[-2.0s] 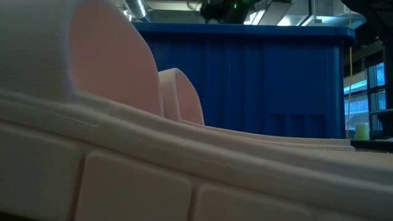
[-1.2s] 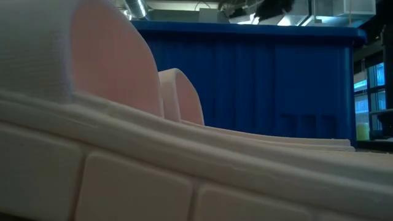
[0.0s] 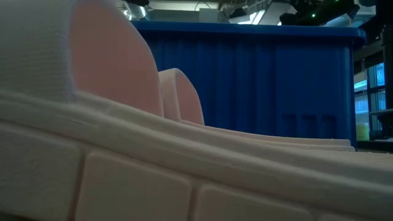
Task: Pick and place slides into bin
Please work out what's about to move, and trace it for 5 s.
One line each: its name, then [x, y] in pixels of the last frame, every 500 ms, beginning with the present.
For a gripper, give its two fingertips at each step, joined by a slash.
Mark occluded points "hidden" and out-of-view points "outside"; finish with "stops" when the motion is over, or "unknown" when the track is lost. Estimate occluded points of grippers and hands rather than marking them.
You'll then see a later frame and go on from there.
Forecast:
pink slide sandal: [160, 135] [160, 135] [160, 135] [160, 135] [160, 135] [160, 135] [160, 135] [160, 135] [154, 133] [143, 119] [132, 102]

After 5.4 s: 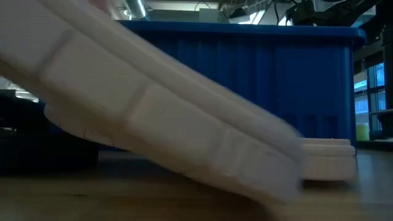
pink slide sandal: [123, 89] [107, 84] [107, 83] [110, 83] [155, 73] [177, 83] [208, 106] [219, 128] [223, 151] [227, 169] [227, 169]
blue plastic bin: [198, 87] [198, 87] [198, 87] [198, 87] [198, 87] [199, 77] hidden hidden hidden [195, 87] [195, 87]

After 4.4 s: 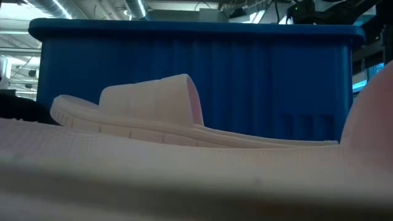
blue plastic bin: [195, 87] [195, 87] [195, 87] [195, 87] [195, 87] [195, 87] [194, 87] [192, 87] [189, 87] stops
left gripper: outside outside [152, 35]/[167, 35] [145, 54]/[161, 54] [150, 64]/[166, 64] outside outside outside outside outside outside

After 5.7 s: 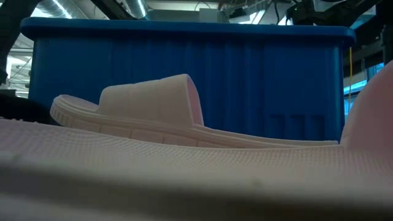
left gripper: outside [141, 71]/[169, 68] [129, 60]/[160, 57] [120, 52]/[154, 49] outside outside [50, 15]/[117, 2] [32, 7]/[92, 11] [20, 33]/[84, 22] [26, 54]/[79, 44] [35, 72]/[74, 68]

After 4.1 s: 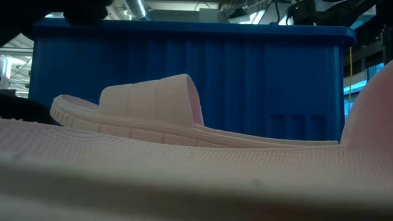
pink slide sandal: [187, 129] [187, 129] [187, 129] [186, 124] [162, 96] [137, 123] [132, 132] stops
black slide sandal: [34, 135] [34, 135] [34, 135] [31, 131] [11, 85] [4, 37] [12, 25] hidden [181, 9] hidden hidden
left gripper: [18, 40]/[83, 25] [27, 58]/[78, 49] [36, 76]/[73, 73] [40, 80]/[72, 84] [18, 40]/[42, 41] [29, 16]/[53, 18] outside outside outside outside [169, 68]/[181, 64]

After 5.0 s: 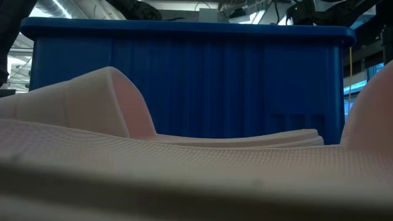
left gripper: [169, 68]/[181, 64] outside outside outside outside outside outside [172, 68]/[193, 61] outside outside outside

